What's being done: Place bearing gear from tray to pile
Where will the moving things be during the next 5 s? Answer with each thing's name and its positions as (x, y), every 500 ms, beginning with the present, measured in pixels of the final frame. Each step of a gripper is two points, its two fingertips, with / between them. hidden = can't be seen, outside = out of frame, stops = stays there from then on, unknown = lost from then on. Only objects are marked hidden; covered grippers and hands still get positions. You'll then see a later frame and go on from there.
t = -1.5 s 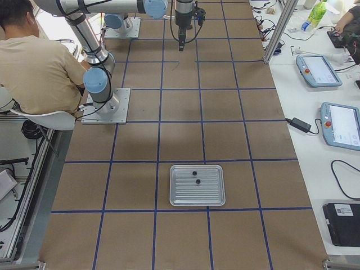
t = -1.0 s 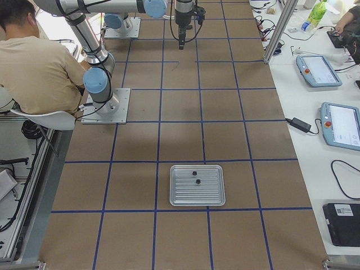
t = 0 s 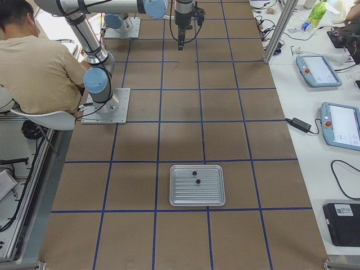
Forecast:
robot's right gripper: (181, 38)/(180, 50) (181, 38)/(180, 50) (182, 39)/(181, 50) (185, 50)/(185, 62) (188, 70)/(193, 84) (187, 97)/(197, 111) (186, 128)/(201, 139) (188, 151)/(205, 159) (186, 162)/(201, 168) (187, 169)/(201, 174) (188, 171)/(201, 176)

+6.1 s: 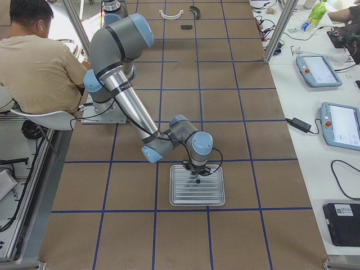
small black bearing gear: (195, 173) (200, 149) (205, 125) (211, 101) (204, 85) (197, 69) (192, 57) (188, 56) (187, 56) hidden hidden
robot's left gripper: outside outside outside outside outside outside outside outside outside (188, 1)/(189, 8) (187, 22)/(187, 29)
robot's right gripper: (192, 173)/(196, 175) (194, 167)/(198, 169) (202, 138)/(206, 140) (209, 101)/(212, 103) (206, 75)/(209, 77) (196, 62)/(198, 65) (189, 54)/(191, 56) (187, 52)/(188, 54) (186, 48)/(190, 55) (195, 52)/(201, 62) (201, 70)/(208, 80)

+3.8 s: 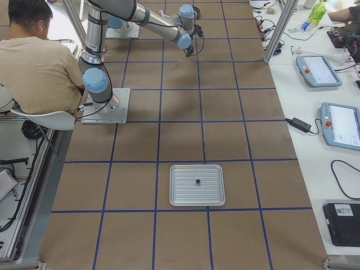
small black bearing gear: (187, 56) hidden hidden hidden hidden (187, 56) (187, 56) (187, 56) (189, 53) (194, 36) (190, 24)
robot's left gripper: outside outside (187, 15)/(188, 22) (187, 30)/(187, 37) (190, 43)/(189, 51) (189, 49)/(189, 57) (188, 51)/(188, 59) (187, 54)/(187, 59) (189, 52)/(189, 55) (194, 34)/(194, 37) (190, 22)/(190, 24)
robot's right gripper: (186, 50)/(188, 55) (191, 48)/(197, 57) (200, 63)/(206, 73) (202, 84)/(210, 95) (198, 112)/(210, 123) (192, 137)/(206, 148) (194, 160)/(209, 171) (193, 169)/(207, 179) (193, 174)/(207, 184) (194, 175)/(204, 183) (195, 176)/(202, 182)

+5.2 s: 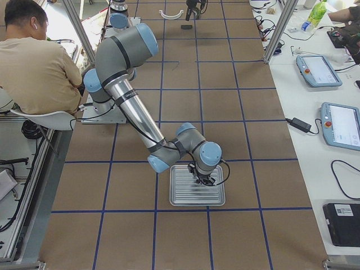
small black bearing gear: (198, 182) (197, 182) (196, 180) (204, 157) (210, 133) (205, 104) (199, 79) (193, 65) (189, 58) (187, 56) (185, 54)
robot's left gripper: (187, 19)/(187, 22) (183, 19)/(182, 22) (183, 19)/(181, 22) (185, 13)/(183, 20) (190, 1)/(189, 8) outside outside stops
robot's right gripper: (195, 177)/(202, 182) (194, 179)/(199, 183) (194, 180)/(197, 183) (203, 162)/(207, 165) (208, 130)/(212, 133) (204, 98)/(207, 101) (199, 76)/(200, 79) (193, 61)/(194, 64) (186, 53)/(187, 55) (185, 50)/(186, 53) (192, 46)/(194, 56)

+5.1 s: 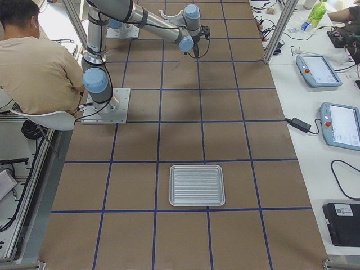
robot's left gripper: outside (189, 3)/(189, 10) (183, 25)/(183, 32) (184, 38)/(184, 45) (185, 46)/(185, 54) (186, 49)/(186, 56) (187, 51)/(188, 54) (191, 45)/(191, 47) (193, 27)/(193, 29) (190, 20)/(190, 22) (190, 19)/(189, 22)
robot's right gripper: (193, 46)/(196, 57) (200, 53)/(201, 65) (194, 50)/(194, 62) (191, 44)/(191, 55) stops

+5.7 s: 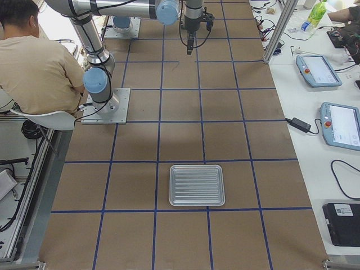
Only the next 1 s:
robot's left gripper: (194, 3)/(194, 10) outside outside

